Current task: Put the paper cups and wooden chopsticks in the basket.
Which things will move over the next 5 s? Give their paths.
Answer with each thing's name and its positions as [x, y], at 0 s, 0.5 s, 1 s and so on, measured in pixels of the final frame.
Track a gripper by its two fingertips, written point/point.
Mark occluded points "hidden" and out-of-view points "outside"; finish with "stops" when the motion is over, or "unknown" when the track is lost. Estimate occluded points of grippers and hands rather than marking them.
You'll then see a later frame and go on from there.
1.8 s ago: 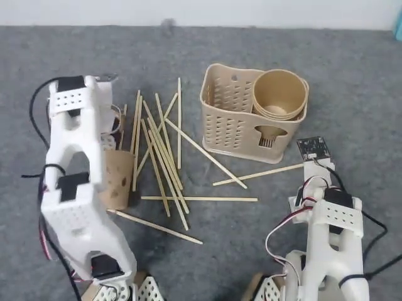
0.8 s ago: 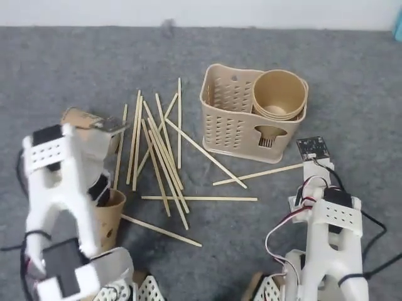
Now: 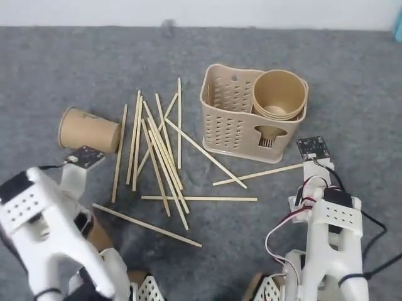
brown paper cup: [89, 233] [89, 235] [86, 235] [91, 231] [97, 227] [93, 222] [76, 202] [71, 170] [106, 129] [197, 88] [265, 73]
left gripper: [77, 230]/[84, 229] [72, 232]/[79, 232] [69, 228]/[75, 229] [71, 220]/[77, 222] [75, 212]/[81, 213] [72, 208]/[78, 209] [57, 188]/[63, 190] [48, 159]/[54, 160] [77, 122]/[84, 124] [162, 83]/[169, 85] [226, 63]/[234, 64]

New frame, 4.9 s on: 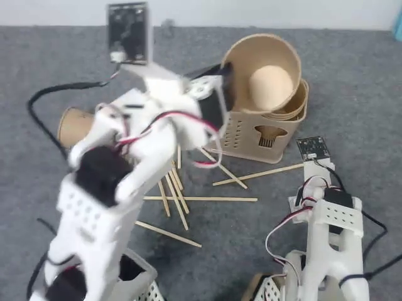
brown paper cup: [263, 74] [273, 70] [278, 75] [279, 87] [280, 94] stops
brown paper cup: [89, 130] [89, 130] [89, 130] [89, 130] [89, 130] hidden [89, 130] [89, 130] [89, 130] [100, 131] [112, 131]
wooden chopstick: hidden [119, 154] [119, 154] [119, 154] hidden [119, 154] [119, 154] [119, 154] [119, 154] [128, 154] [133, 154]
left gripper: [223, 63]/[231, 65] [239, 61]/[247, 62] [245, 64]/[258, 65] [244, 69]/[267, 72] [233, 74]/[265, 79] [170, 56]/[209, 63] [78, 77]/[117, 73] [31, 95]/[65, 84] [18, 113]/[43, 100] [59, 130]/[73, 119] [86, 131]/[94, 124]

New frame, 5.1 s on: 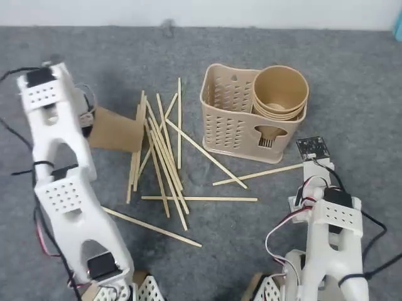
brown paper cup: [114, 130] [138, 130] [145, 132] [136, 134] [137, 134] [137, 135] [141, 120] [148, 94] [166, 72] [226, 63] [274, 55]
wooden chopstick: [140, 144] [148, 144] stops
left gripper: [90, 130]/[97, 124] [124, 128]/[132, 122] [148, 130]/[156, 129] [137, 112]/[162, 107] [134, 115]/[161, 113] [141, 123]/[158, 123] [150, 114]/[159, 115] [156, 92]/[165, 93] [175, 73]/[183, 74] [244, 69]/[252, 72] [299, 68]/[309, 73]

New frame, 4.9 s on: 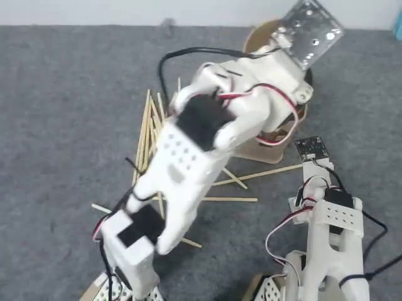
brown paper cup: [274, 55] hidden hidden hidden [281, 89] stops
left gripper: [299, 66]/[307, 70] [297, 73]/[314, 82] [294, 79]/[321, 94] [295, 55]/[313, 64] [300, 54]/[308, 58] [254, 66]/[262, 70] [230, 65]/[237, 68] [263, 77]/[270, 80] [279, 82]/[285, 84] [268, 74]/[274, 76] [257, 66]/[263, 67]

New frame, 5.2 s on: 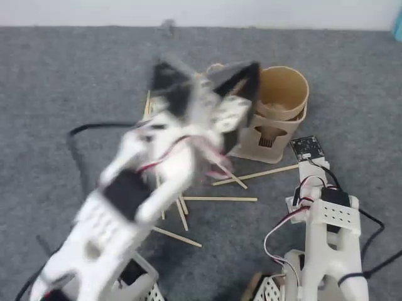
brown paper cup: [280, 97] [280, 97] [280, 97] [280, 97] [279, 96] [280, 91] [284, 74] [282, 76] [279, 84] [276, 95] [276, 95]
brown paper cup: [281, 92] [281, 92] [281, 92] [281, 92] [281, 92] [281, 85] [286, 66] [284, 69] [281, 79] [277, 90] [277, 90]
stack of paper cups: [279, 102] [279, 102] [279, 102] [279, 102] [279, 101] [278, 97] [282, 82] [280, 84] [277, 92] [274, 100] [274, 100]
beige plastic basket: [252, 114] [252, 114] [252, 114] [252, 114] [252, 113] [252, 108] [256, 98] [254, 100] [252, 105] [249, 110] [249, 110]
left gripper: [252, 63]/[259, 64] [159, 104]/[165, 104] [65, 145]/[70, 144] [79, 168]/[84, 167] [71, 182]/[77, 181] [71, 182]/[77, 180] [70, 181]/[76, 180] [70, 181]/[76, 179] [71, 180]/[77, 179] stops
right gripper: [305, 201]/[312, 201] [305, 202]/[311, 202] [305, 203]/[311, 203] [294, 200]/[301, 199] [254, 180]/[260, 176] [202, 144]/[207, 140] [180, 133]/[184, 127] [171, 131]/[175, 124] [164, 132]/[168, 122] [156, 129]/[160, 117] [159, 130]/[161, 117]

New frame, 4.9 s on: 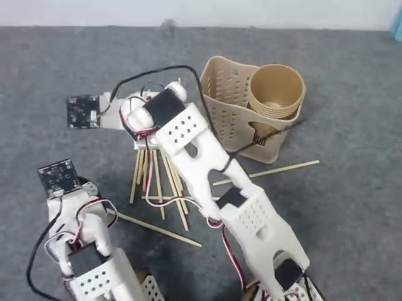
brown paper cup: [276, 95] [276, 95] [276, 95] [276, 95] [276, 95] hidden hidden [276, 95] [278, 95] [285, 93] [281, 78]
brown paper cup: [277, 90] [277, 90] [277, 90] [277, 90] [277, 90] hidden hidden [277, 90] [279, 90] [286, 88] [282, 73]
stack of paper cups: [274, 100] [274, 100] [274, 100] [274, 100] [274, 100] hidden hidden [274, 100] [276, 100] [283, 98] [278, 85]
beige plastic basket: [249, 110] [249, 110] [249, 110] [249, 110] [249, 110] [249, 110] [249, 110] [249, 110] [251, 110] [259, 114] [252, 97]
right gripper: [158, 130]/[160, 118] [164, 127]/[167, 115] [170, 124]/[173, 113] [181, 118]/[186, 107] [213, 101]/[221, 92] [230, 99]/[239, 90] [234, 109]/[242, 99] [238, 121]/[242, 109] [244, 122]/[247, 112] [252, 119]/[252, 110] [251, 104]/[251, 95]

